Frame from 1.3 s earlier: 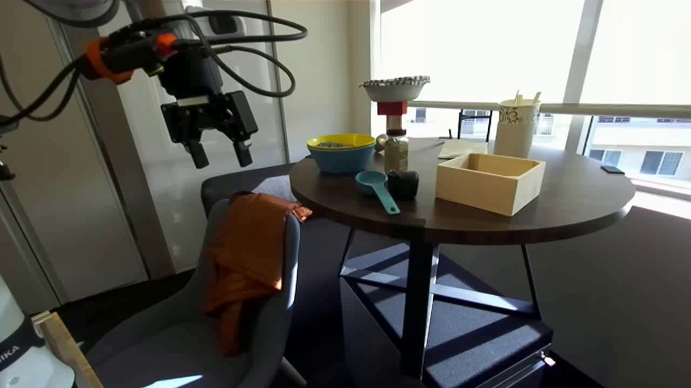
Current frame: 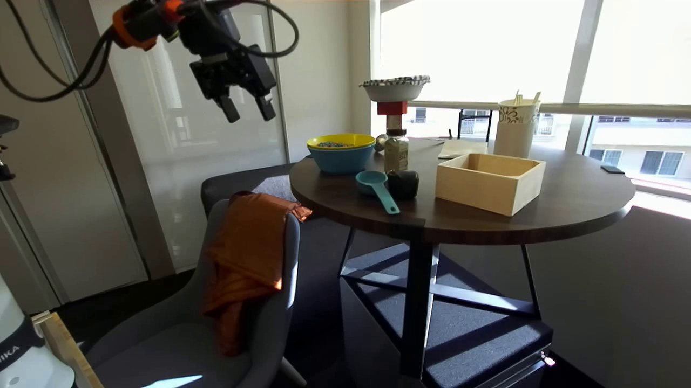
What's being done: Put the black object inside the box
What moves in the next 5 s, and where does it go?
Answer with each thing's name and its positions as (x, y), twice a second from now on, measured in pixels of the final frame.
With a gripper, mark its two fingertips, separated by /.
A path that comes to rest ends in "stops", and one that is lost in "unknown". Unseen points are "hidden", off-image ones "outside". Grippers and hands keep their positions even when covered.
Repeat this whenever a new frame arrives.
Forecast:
gripper: (270, 119)/(237, 122) (340, 44)/(310, 56) (368, 44)/(341, 56) (388, 111)/(366, 103) (392, 121)/(370, 110) (392, 121)/(371, 110) (393, 130)/(372, 118) (403, 152)/(384, 136) (419, 172)/(402, 155) (424, 191)/(411, 179) (417, 184)/(412, 180)

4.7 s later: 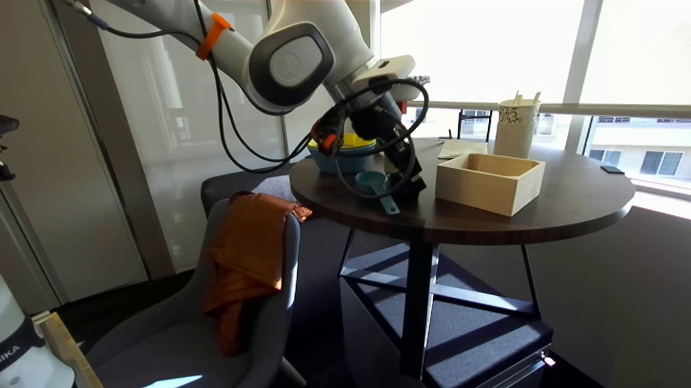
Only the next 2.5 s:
black cylindrical object: (405, 188) (410, 160) (426, 127) (461, 87) (479, 155) (493, 173)
gripper: (421, 188)/(412, 180) (419, 173)/(416, 170) (430, 121)/(427, 117) (469, 82)/(467, 77) (504, 76)/(500, 66) (513, 72)/(504, 53)

